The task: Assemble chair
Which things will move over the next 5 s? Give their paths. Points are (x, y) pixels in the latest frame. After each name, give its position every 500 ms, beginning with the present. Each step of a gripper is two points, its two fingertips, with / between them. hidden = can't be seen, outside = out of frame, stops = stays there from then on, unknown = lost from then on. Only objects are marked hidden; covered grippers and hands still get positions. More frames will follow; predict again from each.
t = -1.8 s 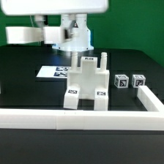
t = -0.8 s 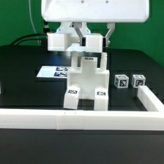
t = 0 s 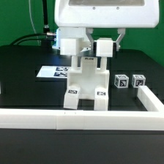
gripper: (97, 50)/(111, 50) (97, 51)/(111, 52) (97, 51)/(110, 52) (95, 51)/(109, 51) (97, 51)/(110, 51) (101, 50)/(115, 50) (99, 49)/(112, 49) (97, 50)/(110, 50) (95, 50)/(108, 51) stops

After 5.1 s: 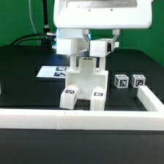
white chair back: (86, 47) (86, 47) (84, 47) (82, 47) (81, 47) (81, 47) (86, 47) (87, 47) (88, 47) (86, 46) (84, 46)
gripper: (94, 50)/(107, 51) (95, 51)/(109, 51) (92, 51)/(105, 51) (91, 51)/(105, 51) (91, 51)/(104, 51) (92, 51)/(105, 51) (94, 51)/(108, 51) (96, 51)/(109, 51) (98, 51)/(111, 51) (96, 49)/(109, 50) (94, 50)/(108, 51)

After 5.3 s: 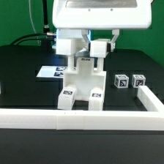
white chair back: (84, 47) (82, 47) (83, 47) (84, 48) (85, 48) (83, 48) (83, 48) (80, 48) (82, 48) stops
gripper: (93, 51)/(107, 51) (92, 51)/(106, 51) (89, 51)/(103, 52) (91, 52)/(105, 52) (94, 52)/(108, 52) (93, 52)/(107, 52) (94, 52)/(107, 52) (90, 52)/(104, 52) (93, 52)/(107, 52) (94, 52)/(108, 52) (90, 51)/(104, 51)

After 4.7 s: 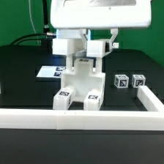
white chair back: (83, 47) (82, 48) (81, 48) (81, 49) (81, 49) (78, 49) (77, 49) (78, 49) (80, 50) (81, 50) (79, 50)
white chair seat with legs: (81, 85) (81, 85) (80, 86) (80, 86) (80, 87) stops
gripper: (92, 51)/(106, 51) (90, 51)/(104, 51) (89, 52)/(103, 52) (89, 52)/(103, 52) (88, 53)/(102, 53) (90, 53)/(104, 54) (87, 54)/(102, 55) (89, 54)/(104, 54) (94, 55)/(108, 55) (93, 55)/(108, 55) (89, 56)/(104, 56)

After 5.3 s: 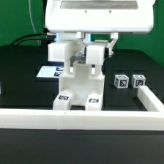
white chair back: (78, 50) (80, 52) (80, 51) (80, 51) (81, 49) (82, 49) (82, 49) (76, 49) (77, 49) stops
gripper: (90, 56)/(104, 56) (92, 58)/(107, 58) (91, 56)/(105, 57) (91, 56)/(106, 57) (92, 55)/(106, 56) (95, 55)/(109, 56) (93, 55)/(107, 56) (87, 55)/(102, 56) (88, 55)/(103, 56) (91, 55)/(105, 56) (89, 54)/(103, 55)

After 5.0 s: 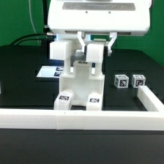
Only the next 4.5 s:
white chair back: (78, 49) (78, 49) (79, 50) (79, 53) (78, 61) (78, 63) (77, 63) (79, 63) (77, 64) (73, 65)
white chair seat with legs: (80, 88) (80, 88) (80, 88) (79, 87) (76, 85) (75, 83) (72, 80) (71, 78) (67, 79) (61, 82)
gripper: (89, 54)/(103, 55) (88, 54)/(103, 55) (90, 56)/(104, 56) (90, 58)/(104, 59) (87, 68)/(101, 69) (86, 73)/(100, 75) (74, 75)/(104, 78) (69, 72)/(100, 76) (67, 71)/(98, 75) (57, 78)/(87, 82)

